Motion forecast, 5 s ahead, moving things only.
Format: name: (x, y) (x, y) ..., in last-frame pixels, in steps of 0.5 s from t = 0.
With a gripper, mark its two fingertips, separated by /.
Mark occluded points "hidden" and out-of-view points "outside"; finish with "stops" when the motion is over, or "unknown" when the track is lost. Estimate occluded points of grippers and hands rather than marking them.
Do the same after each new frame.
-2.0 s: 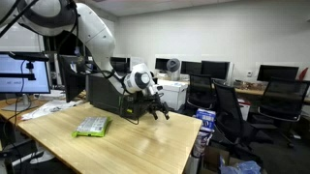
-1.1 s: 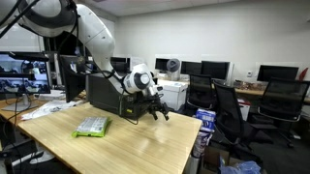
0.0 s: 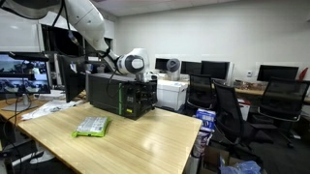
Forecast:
gripper: (153, 109)/(143, 107) (154, 100)/(144, 98) (157, 81)/(146, 81) (147, 80)/(137, 78) (137, 88)/(127, 85) (135, 85)/(122, 82) (128, 92)/(115, 89) (128, 93)/(116, 90) (126, 93)/(115, 91) (124, 94)/(112, 93) (123, 95)/(115, 94)

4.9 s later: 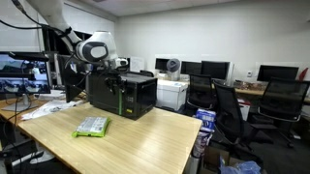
green snack bag: (92, 127) (92, 127) (92, 127) (92, 127) (92, 127) (92, 127) (92, 127) (82, 130) (82, 130) (82, 130) (79, 132)
black microwave door with green handle: (107, 95) (107, 95) (107, 95) (107, 95) (106, 95) (105, 95) (102, 97) (97, 98) (97, 98) (97, 98) (94, 99)
gripper: (123, 95)/(115, 94) (120, 94)/(119, 94) (121, 96)/(117, 95) (126, 94)/(116, 93) (123, 94)/(120, 94) (123, 94)/(120, 94) (112, 97)/(109, 97) (100, 99)/(92, 99) (95, 89)/(81, 86) (107, 71)/(93, 68) (118, 96)/(112, 94)

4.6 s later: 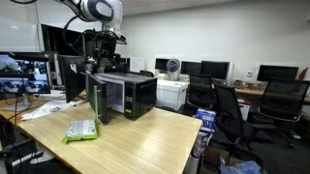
green snack bag: (82, 130) (78, 132) (74, 133) (70, 134) stops
black microwave door with green handle: (97, 98) (93, 99) (90, 99) (86, 100) stops
gripper: (112, 73)/(99, 69) (116, 96)/(112, 95) (96, 93)/(96, 93) (89, 86)/(89, 86) (106, 84)/(104, 84) (113, 99)/(104, 94) (109, 98)/(95, 88) (114, 99)/(99, 91) (110, 98)/(95, 94) (100, 98)/(85, 96) (106, 95)/(94, 94)

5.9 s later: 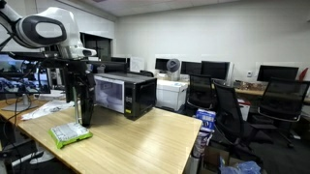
green snack bag: (70, 134) (70, 134) (70, 134) (70, 134) (70, 134) (70, 134) (70, 134) (70, 134) (71, 134) (79, 139) (85, 149)
black microwave door with green handle: (86, 100) (86, 100) (86, 100) (86, 100) (86, 100) (88, 100) (95, 98) (99, 98) stops
gripper: (91, 95)/(80, 93) (82, 100)/(71, 96) (72, 105)/(59, 102) (66, 108)/(50, 105) (64, 112)/(44, 110) (66, 117)/(47, 115) (76, 118)/(58, 116) (68, 117)/(51, 115) (61, 124)/(43, 122) (72, 131)/(55, 130) (96, 136)/(81, 137)

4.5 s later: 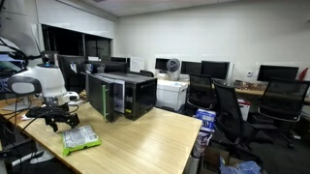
green snack bag: (80, 139) (86, 150) (89, 155) (89, 155) (89, 155) (89, 155) (89, 155) (89, 155) (89, 155) (90, 155) (95, 154)
gripper: (73, 131)/(57, 131) (98, 136)/(83, 136) (102, 125)/(89, 124) (87, 138)/(72, 134) (94, 118)/(79, 115) (81, 110)/(66, 106) (73, 110)/(58, 106) (64, 123)/(50, 116) (63, 135)/(53, 127) (72, 142)/(63, 133) (76, 149)/(67, 139)

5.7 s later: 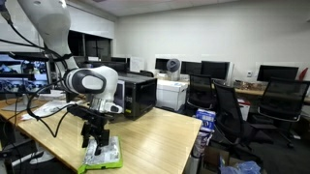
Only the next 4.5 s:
green snack bag: (103, 154) (131, 143) stops
gripper: (97, 155)/(85, 148) (128, 142)/(115, 139) (124, 112)/(112, 112) (121, 86)/(109, 88) (124, 77)/(113, 79) (127, 78)/(117, 78) (128, 78)/(118, 78) (129, 83)/(119, 83) (123, 86)/(114, 85) (109, 89)/(99, 85)

